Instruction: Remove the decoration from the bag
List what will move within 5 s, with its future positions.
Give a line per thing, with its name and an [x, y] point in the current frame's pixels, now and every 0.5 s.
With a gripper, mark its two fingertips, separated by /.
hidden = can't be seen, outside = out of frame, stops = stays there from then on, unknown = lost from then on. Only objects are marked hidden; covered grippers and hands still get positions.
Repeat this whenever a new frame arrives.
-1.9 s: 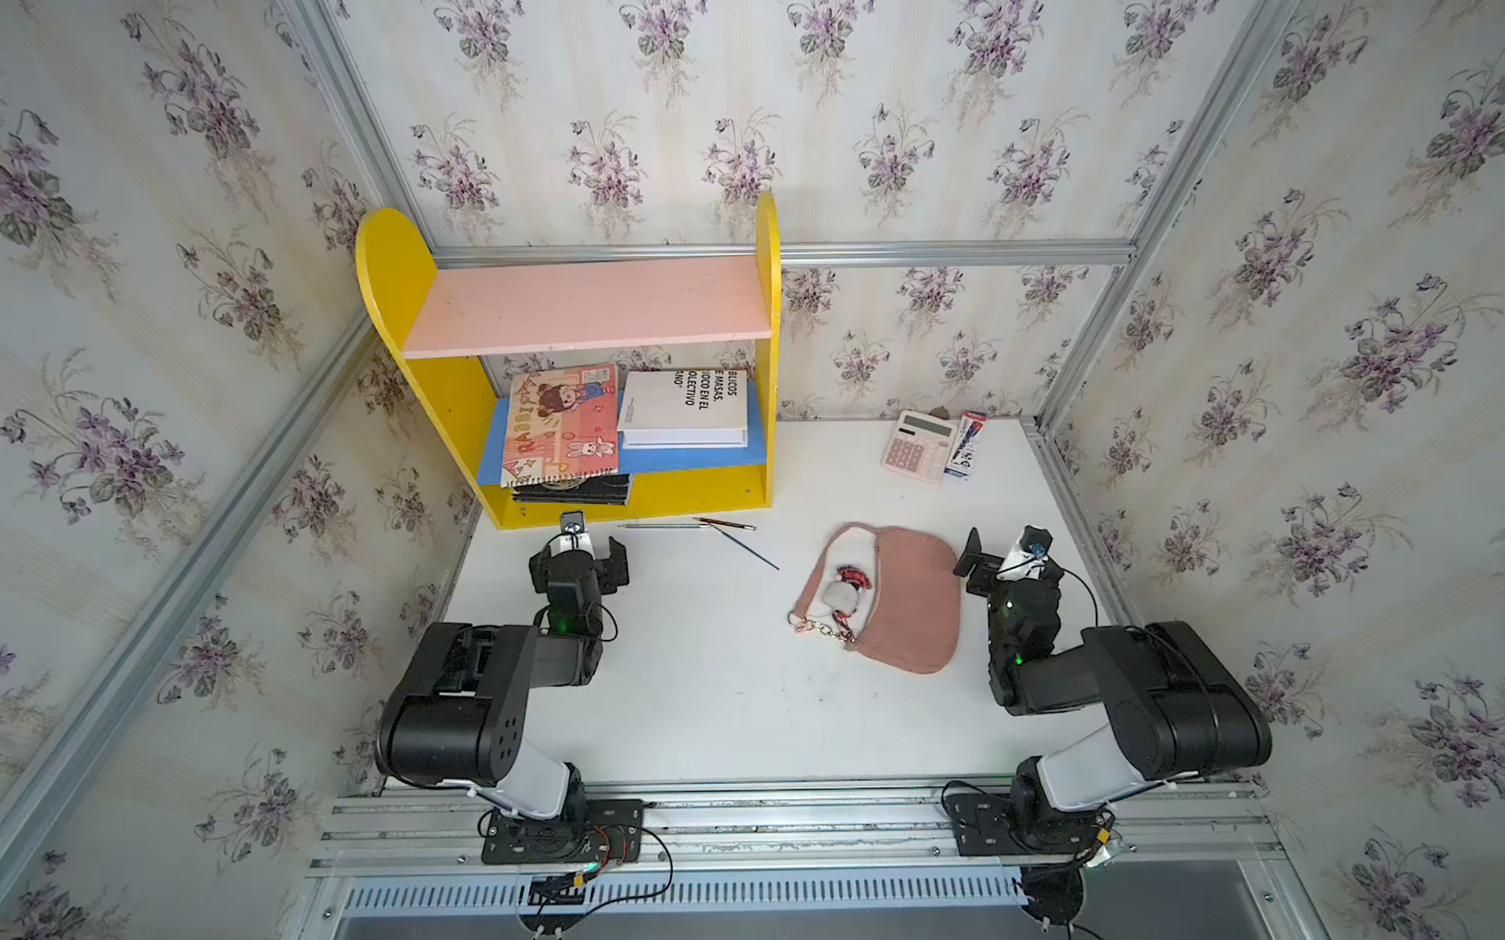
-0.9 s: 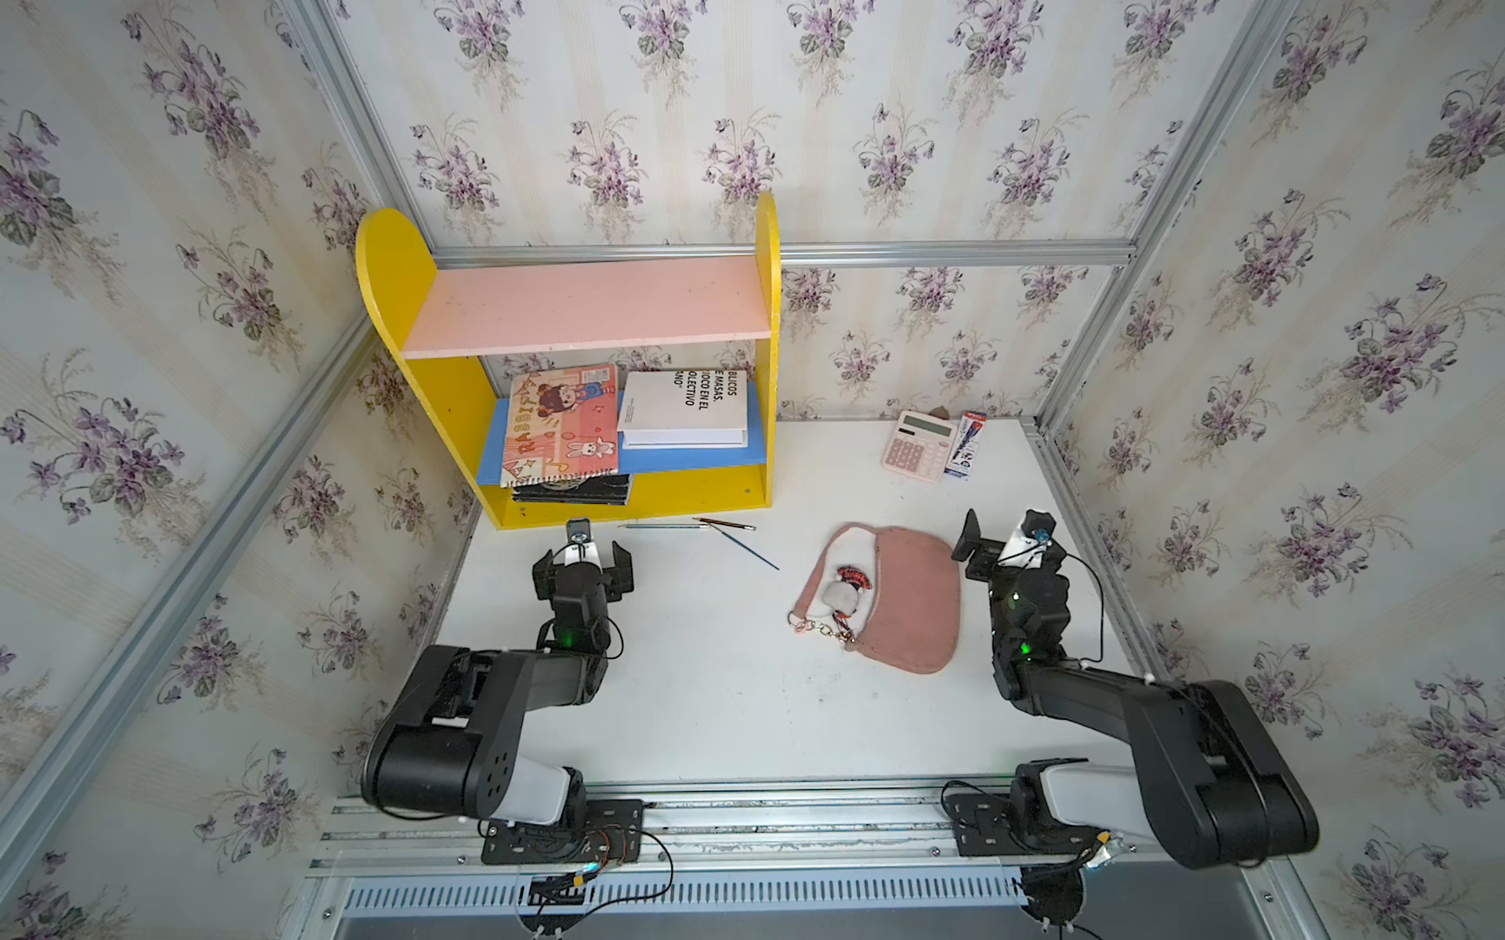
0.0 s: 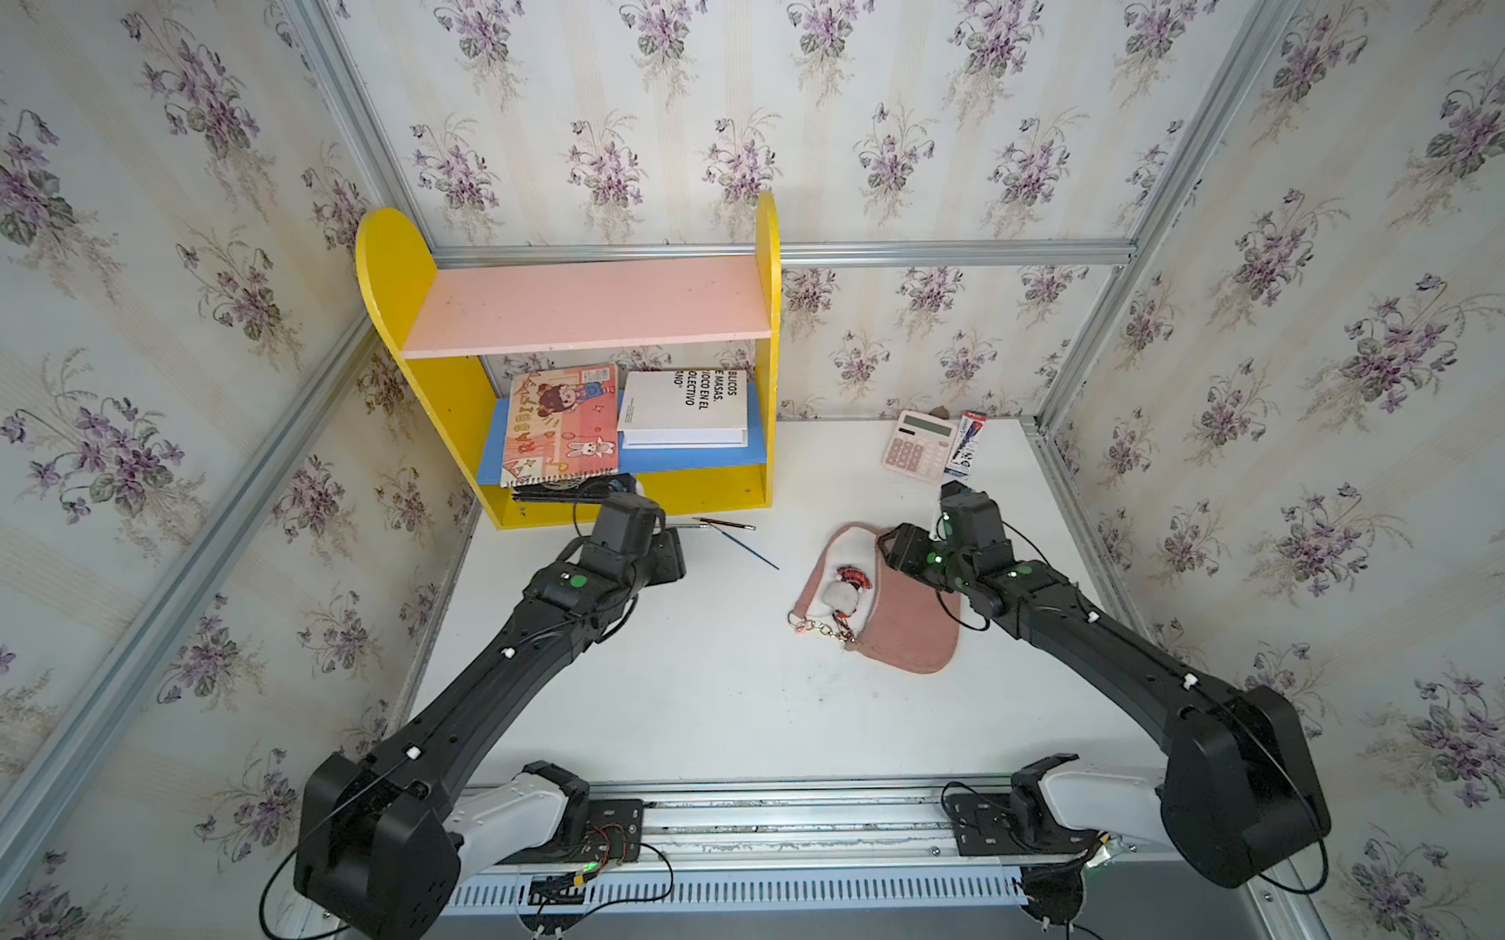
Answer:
pink handbag: [891, 599] [891, 599] [891, 599] [892, 599] [885, 596] [857, 588] [830, 577] stops
red and white plush charm: [842, 597] [842, 597] [842, 597] [843, 597] [836, 595] [808, 603] [784, 593] hidden hidden hidden hidden
robot's left gripper: [636, 550]/[676, 543] [772, 593]/[803, 594] [790, 600]/[815, 602] [802, 607]/[804, 607] [817, 555]/[819, 555] [834, 510]/[836, 510] [840, 502]/[841, 503] [787, 515]/[807, 525] [784, 557]/[803, 568] [803, 549]/[815, 556] [820, 551]/[826, 555]
robot's right gripper: [881, 540]/[907, 553] [866, 558]/[893, 568] [866, 550]/[892, 562] [866, 550]/[891, 561] [854, 548]/[875, 555] [830, 558]/[850, 552] [813, 542]/[816, 540] [817, 520]/[819, 520] stops

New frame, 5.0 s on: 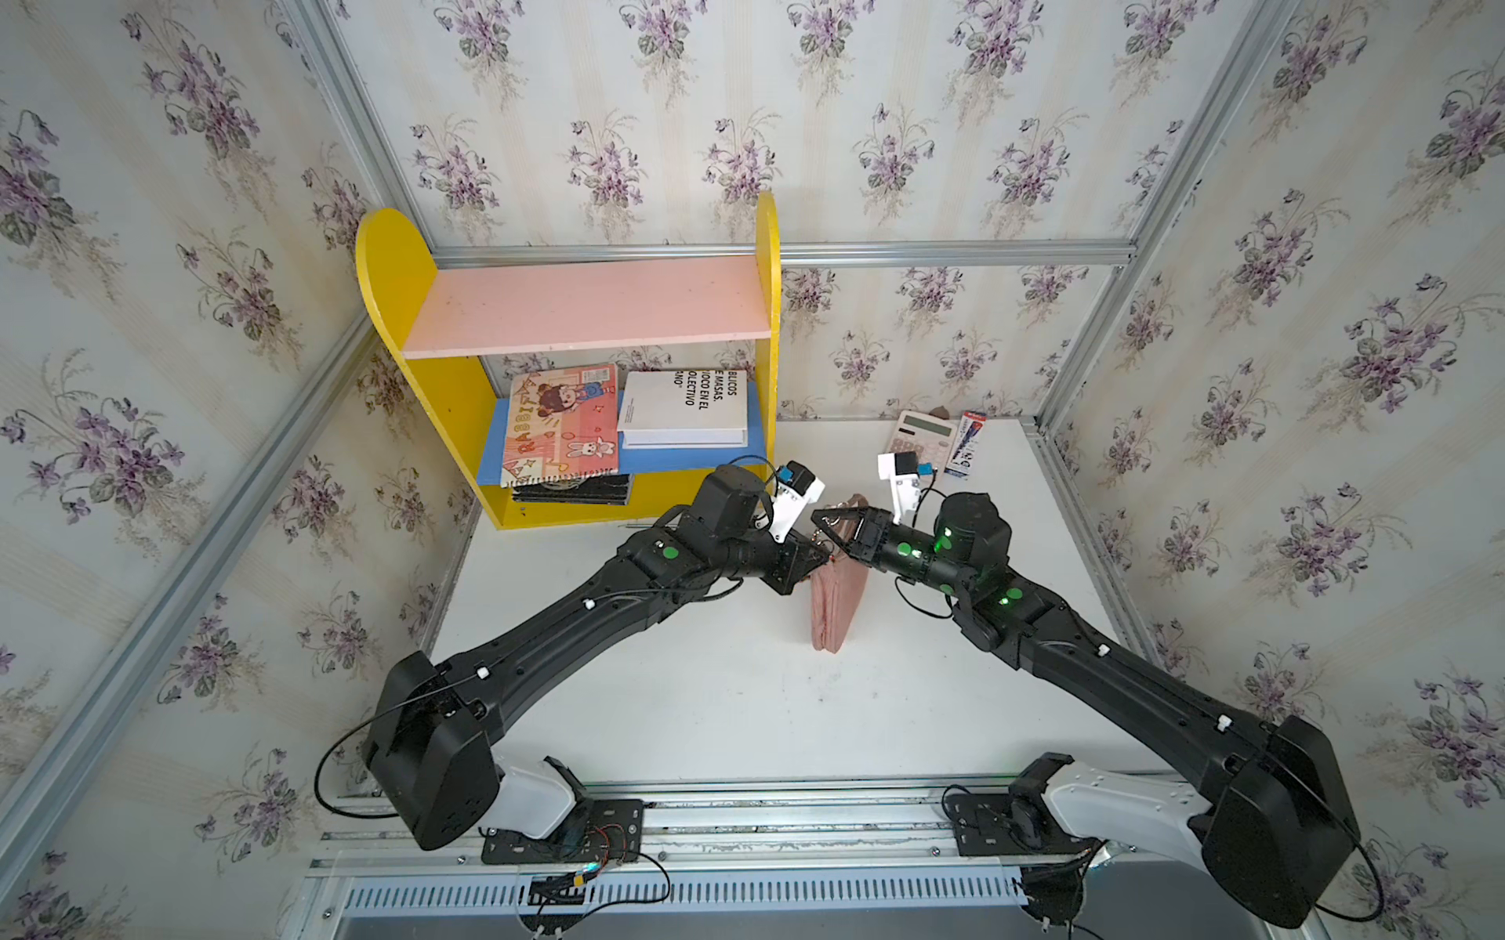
pink handbag: [839, 576] [815, 597] [787, 609] [781, 597] [763, 613] [753, 612] [747, 625] [747, 635] stops
red and white plush charm: hidden [774, 571] [810, 589] [808, 574] [789, 584] [782, 583] [779, 597] [782, 609] stops
robot's left gripper: [822, 552]/[826, 555] [806, 553]/[808, 555] [787, 551]/[787, 552] [778, 536]/[778, 538] [759, 562]/[759, 564] [747, 553]/[746, 555] [746, 562]/[746, 565] [752, 570]/[752, 573] stops
robot's right gripper: [813, 516]/[814, 517] [794, 502]/[801, 505] [817, 527]/[828, 527] [838, 543]/[847, 533] [826, 549]/[840, 528] [817, 576]/[822, 556] [793, 582]/[795, 554] [775, 590]/[771, 563] [768, 599]/[762, 577] stops

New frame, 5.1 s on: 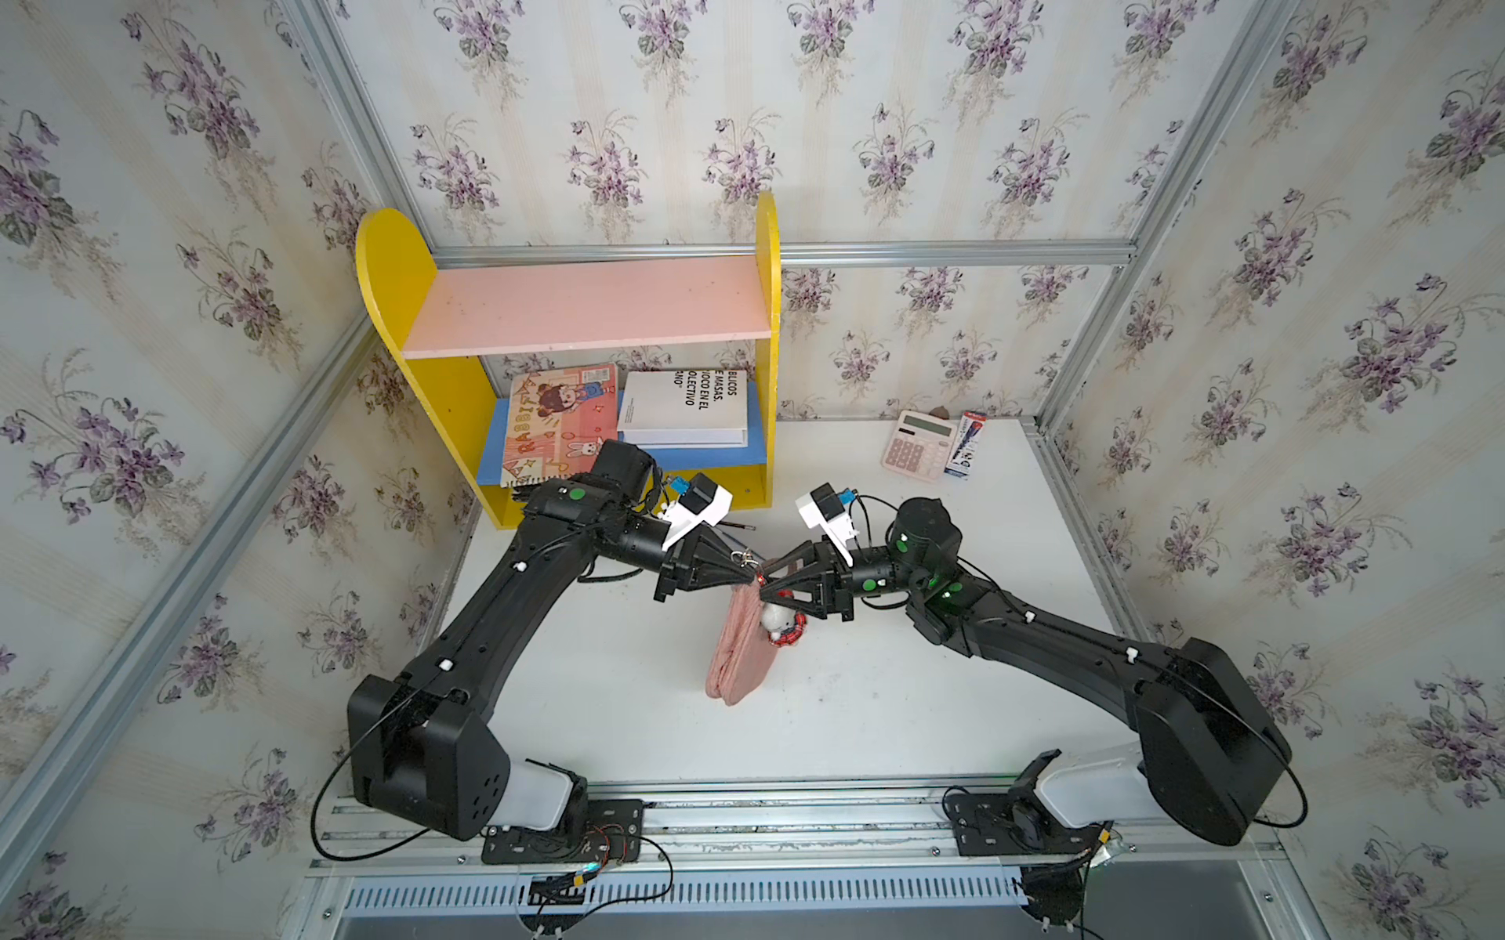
pink handbag: [743, 639] [738, 639] [737, 635] [736, 630] [748, 616] [743, 604] stops
red and white plush charm: [781, 618] [778, 620] [776, 615] [774, 609] [776, 590] [769, 580] [771, 575] [769, 568] [767, 563] [790, 541] [823, 545]
robot's left gripper: [753, 573]/[752, 576] [754, 573]/[753, 576] [751, 573]/[750, 576] [749, 568]/[749, 571] [746, 559]/[747, 562] [744, 550]/[745, 553] [746, 544]/[746, 548] [748, 549]/[749, 552] [745, 549]/[746, 552] [726, 541]/[728, 543] [682, 545]/[685, 546]
robot's right gripper: [761, 595]/[757, 580] [760, 591]/[758, 580] [758, 586]/[757, 578] [754, 578]/[754, 572] [755, 562]/[757, 558] [754, 549]/[757, 546] [757, 544]/[760, 542] [752, 538]/[755, 538] [751, 534]/[754, 534] [777, 509]/[781, 508] [809, 514]/[814, 514]

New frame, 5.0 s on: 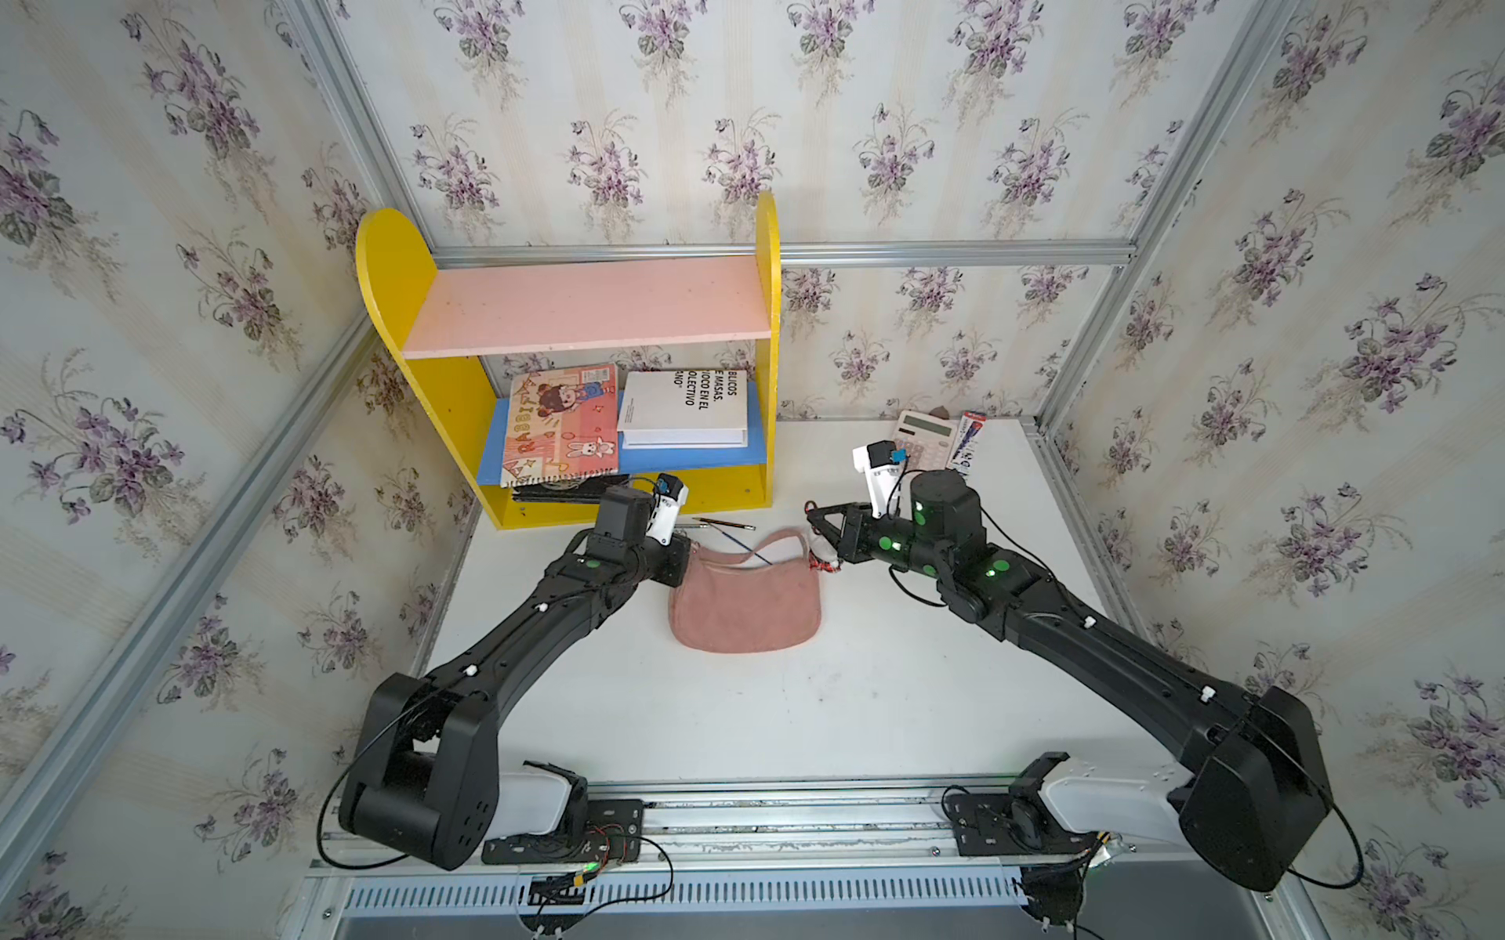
robot's left gripper: [682, 545]/[685, 546] [674, 533]/[685, 535] [653, 535]/[676, 538] [717, 549]/[739, 561] [808, 540]/[827, 562] [824, 536]/[834, 548] [828, 541]/[829, 542] stops
robot's right gripper: [809, 514]/[814, 514] [820, 518]/[825, 518] [821, 510]/[826, 510] [822, 514]/[827, 515] [822, 515]/[827, 516] [822, 519]/[827, 522] [823, 518]/[828, 521] [825, 517]/[836, 523] [825, 519]/[843, 527] [821, 529]/[838, 539] [815, 532]/[830, 543]

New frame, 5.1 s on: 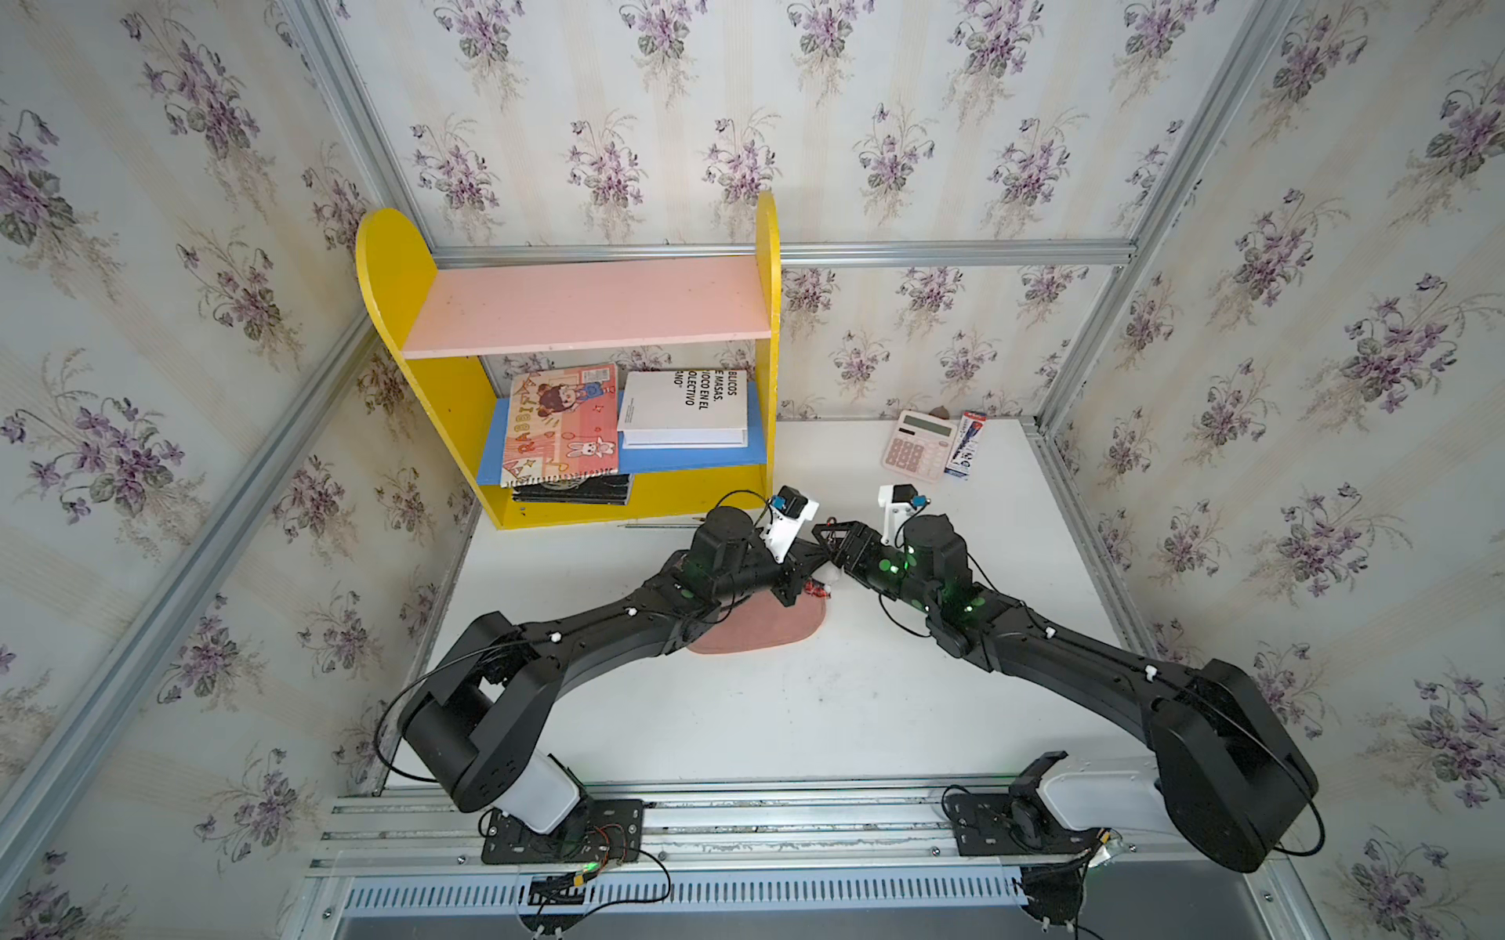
robot's left gripper: [830, 552]/[831, 553] [832, 547]/[833, 548] [831, 550]/[832, 551] [834, 547]/[835, 548] [830, 552]/[831, 553] [832, 553]/[833, 554] [830, 553]/[832, 555] [807, 553]/[817, 559] [790, 549]/[800, 549] stops
robot's right gripper: [815, 532]/[830, 544] [812, 527]/[837, 543] [812, 531]/[836, 550] [815, 528]/[841, 547] [812, 536]/[839, 555] [810, 532]/[826, 542] [807, 529]/[819, 533] [796, 535]/[807, 535] [795, 552]/[806, 545] [787, 558]/[796, 549] [781, 562]/[790, 552]

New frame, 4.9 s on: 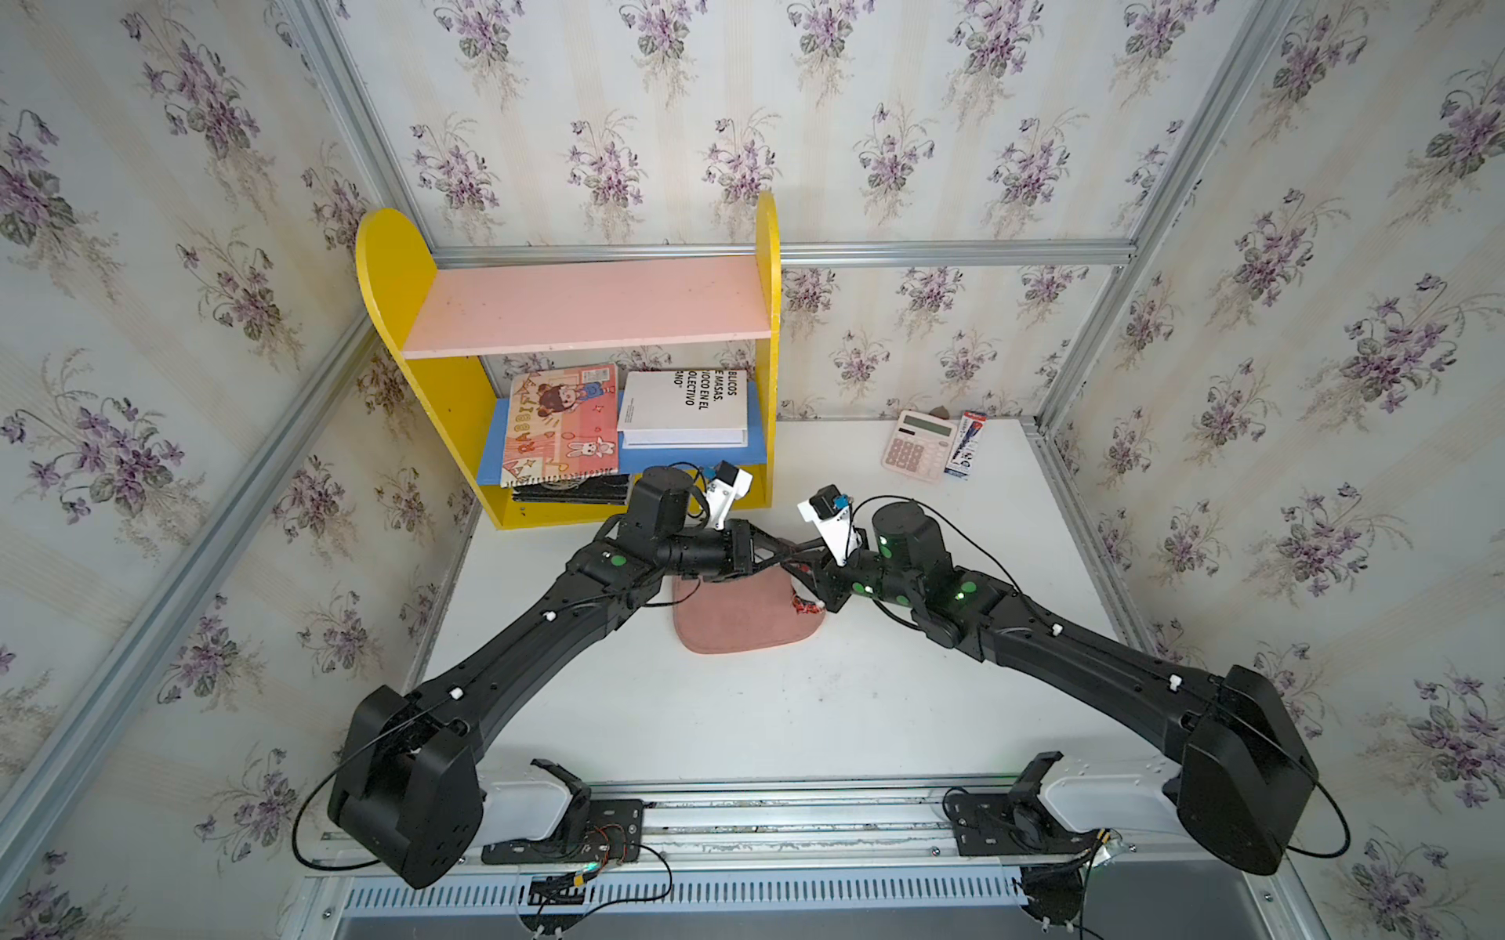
red and white plush charm: [804, 587] [802, 588] [797, 595] [793, 600] [793, 604] [790, 595] [799, 571] [811, 582] [861, 608] stops
robot's left gripper: [785, 553]/[791, 551] [784, 556]/[787, 555] [782, 552]/[783, 552] [776, 558]/[778, 558] [776, 562]/[777, 561] [780, 547]/[781, 547] [787, 532]/[788, 532] [794, 530]/[795, 530] [850, 573]/[851, 574] [870, 573]/[871, 574] [862, 553]/[862, 554]
robot's right gripper: [781, 562]/[790, 553] [779, 564]/[789, 554] [775, 564]/[786, 553] [775, 571]/[792, 554] [774, 576]/[798, 553] [783, 571]/[794, 561] [782, 580]/[815, 548] [800, 564]/[838, 536] [884, 508]/[919, 511] [913, 511]/[948, 525] [911, 520]/[946, 535]

